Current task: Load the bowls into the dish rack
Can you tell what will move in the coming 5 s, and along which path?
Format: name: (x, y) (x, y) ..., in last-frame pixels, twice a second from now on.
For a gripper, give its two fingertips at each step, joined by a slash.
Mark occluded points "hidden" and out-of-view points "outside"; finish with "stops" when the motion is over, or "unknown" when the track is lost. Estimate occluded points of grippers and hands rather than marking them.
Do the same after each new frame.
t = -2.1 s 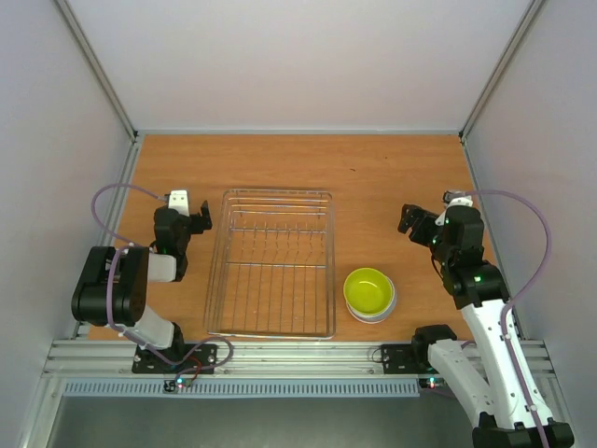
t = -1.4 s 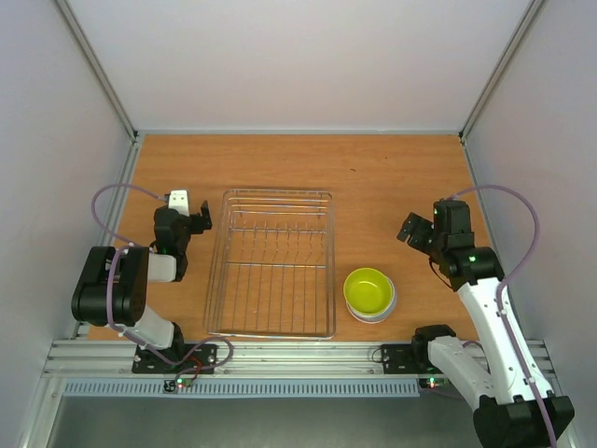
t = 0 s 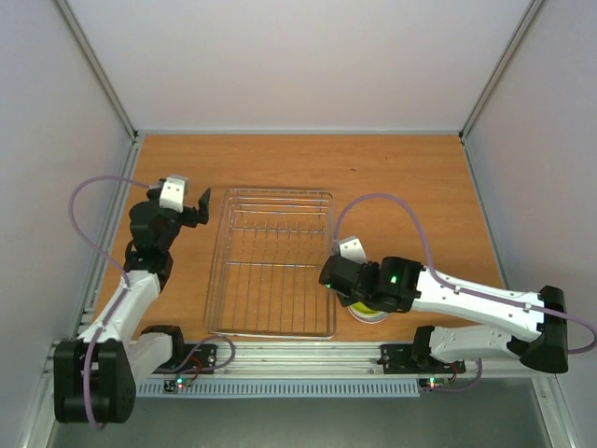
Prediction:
green bowl: (368, 291) (368, 291) (368, 290) (346, 272) (313, 246) (273, 237) (264, 233) (248, 215) (246, 220) (246, 225) (251, 232)
robot's left gripper: (175, 179)/(210, 189) (210, 198)/(235, 221) (213, 204)/(237, 227) (213, 205)/(237, 228) (211, 204)/(236, 227) (211, 204)/(235, 227) (182, 194)/(216, 207) (172, 194)/(207, 202) (197, 199)/(226, 215) (200, 201)/(228, 219) (200, 190)/(227, 210)
robot's right gripper: (334, 282)/(348, 270) (336, 297)/(345, 290) (343, 296)/(343, 296) (317, 283)/(317, 283) (293, 244)/(293, 244) (266, 243)/(266, 243) (272, 232)/(272, 232) (260, 216)/(260, 216) (253, 214)/(253, 214) (256, 222)/(256, 222) (252, 232)/(252, 232)

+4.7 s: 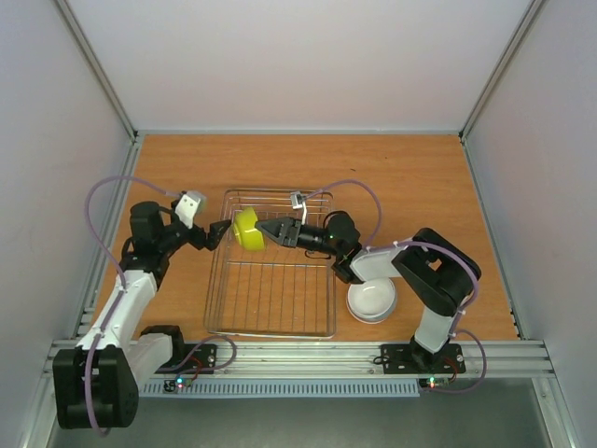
green bowl: (248, 229) (255, 235) (279, 256) (276, 254) (272, 252) (256, 283) (248, 305) (248, 308) (248, 306) stops
robot's left gripper: (205, 201)/(231, 220) (201, 185)/(228, 205) (214, 185)/(236, 210) (235, 219)/(253, 241) (253, 239)/(269, 262) (253, 235)/(269, 259) (251, 240)/(266, 265) (242, 258)/(252, 289) (238, 273)/(247, 304) (245, 260)/(256, 292) (250, 280)/(253, 289)
robot's right gripper: (257, 225)/(257, 225) (247, 237)/(247, 237) (258, 270)/(258, 270) (252, 269)/(252, 269) (250, 271)/(250, 271) (252, 270)/(253, 267) (253, 275)/(260, 256) (271, 284)/(288, 255) (272, 297)/(286, 270) (274, 296)/(288, 270) (277, 296)/(292, 271)

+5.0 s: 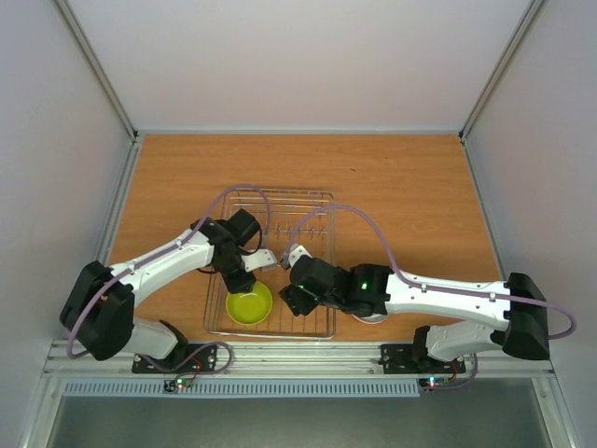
green bowl: (249, 302) (253, 299) (265, 287) (268, 275) (269, 273) (269, 270) (286, 242) (309, 219) (311, 223) (303, 231) (298, 237)
robot's left gripper: (250, 281)/(253, 290) (254, 285)/(254, 286) (268, 266)/(268, 267) (269, 247)/(269, 247) (267, 249)/(267, 250) (266, 244)/(266, 245) (255, 214)/(260, 221) (219, 194)/(240, 210) (220, 196)/(241, 212) (222, 197)/(243, 213) (225, 198)/(245, 214)
robot's right gripper: (278, 296)/(292, 271) (281, 292)/(295, 269) (277, 281)/(296, 254) (277, 286)/(297, 254) (268, 289)/(287, 257) (267, 282)/(276, 266) (267, 254)/(284, 238) (303, 234)/(320, 221) (300, 238)/(316, 225) (294, 247)/(309, 234) (286, 260)/(311, 236)

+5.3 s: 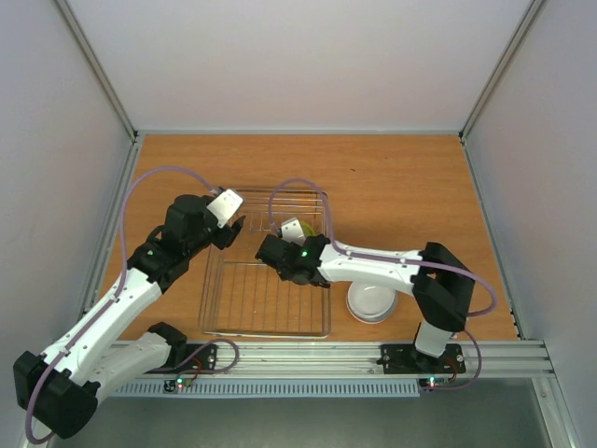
white bowl: (371, 295) (371, 295) (371, 295) (371, 295) (371, 295) (371, 295) (371, 295) (370, 297) (365, 296) (355, 284) (344, 265)
robot's left gripper: (225, 198)/(245, 215) (248, 213)/(257, 225) (307, 248)/(310, 259) (348, 258)/(348, 259) (357, 280)/(359, 286) (360, 286)/(363, 296) (358, 280)/(361, 291) (362, 281)/(362, 282) (366, 278)/(366, 279) (351, 262)/(351, 262) (336, 237)/(336, 237)
robot's right gripper: (283, 263)/(309, 239) (302, 247)/(337, 225) (365, 253)/(406, 244) (397, 260)/(439, 259) (403, 260)/(444, 260) (402, 262)/(443, 261) (400, 263)/(442, 262) (397, 263)/(438, 262) (396, 264)/(437, 263) (393, 264)/(434, 261) (370, 260)/(410, 251)

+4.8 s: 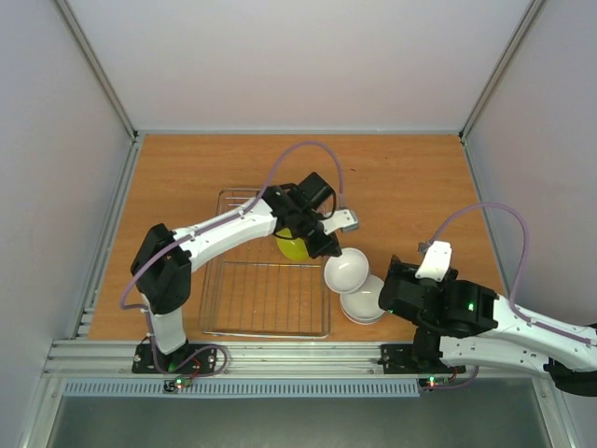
white bowl: (346, 271) (340, 256) (336, 248) (336, 247) (336, 245) (338, 242) (342, 232) (301, 227) (264, 223) (262, 225) (258, 227)
robot's left gripper: (343, 252)/(343, 252) (334, 236)/(334, 236) (329, 231)/(329, 231) (328, 227)/(328, 228) (328, 229)/(328, 229) (326, 227)/(326, 227) (312, 199)/(322, 219) (233, 173)/(257, 193) (176, 181)/(205, 190) (179, 183)/(207, 191) (182, 184)/(209, 192)
robot's right gripper: (386, 263)/(427, 257) (352, 256)/(386, 240) (328, 256)/(360, 237) (332, 257)/(361, 242) (328, 257)/(351, 244) (332, 254)/(350, 245) (328, 242)/(350, 232) (289, 238)/(307, 223) (249, 235)/(263, 218) (247, 233)/(259, 219) (247, 240)/(259, 226)

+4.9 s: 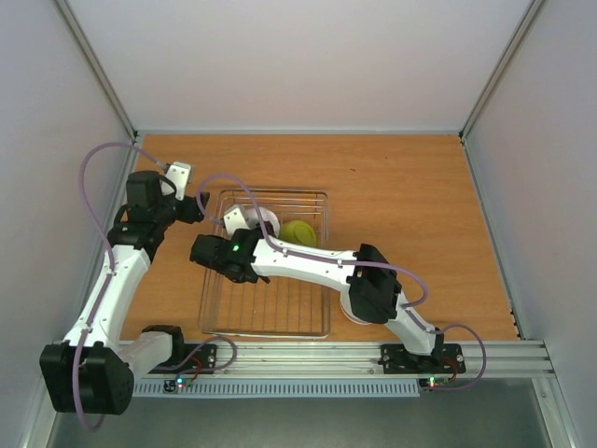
white bowl: (260, 226) (254, 232) (250, 236) (248, 237) (248, 237) (248, 237) hidden (248, 237) stops
robot's left gripper: (181, 183)/(209, 192) (182, 184)/(209, 192) (182, 184)/(210, 192) (187, 185)/(212, 193) (234, 193)/(249, 204) (281, 209)/(292, 226) (336, 245)/(342, 265) (358, 252)/(364, 271) (356, 262)/(361, 280) (356, 268)/(361, 286) (359, 279)/(360, 287)
robot's right gripper: (250, 238)/(261, 224) (243, 244)/(253, 230) (233, 259)/(249, 232) (232, 272)/(251, 242) (302, 236)/(334, 215) (355, 223)/(389, 217) (377, 242)/(411, 239) (381, 253)/(415, 249) stops

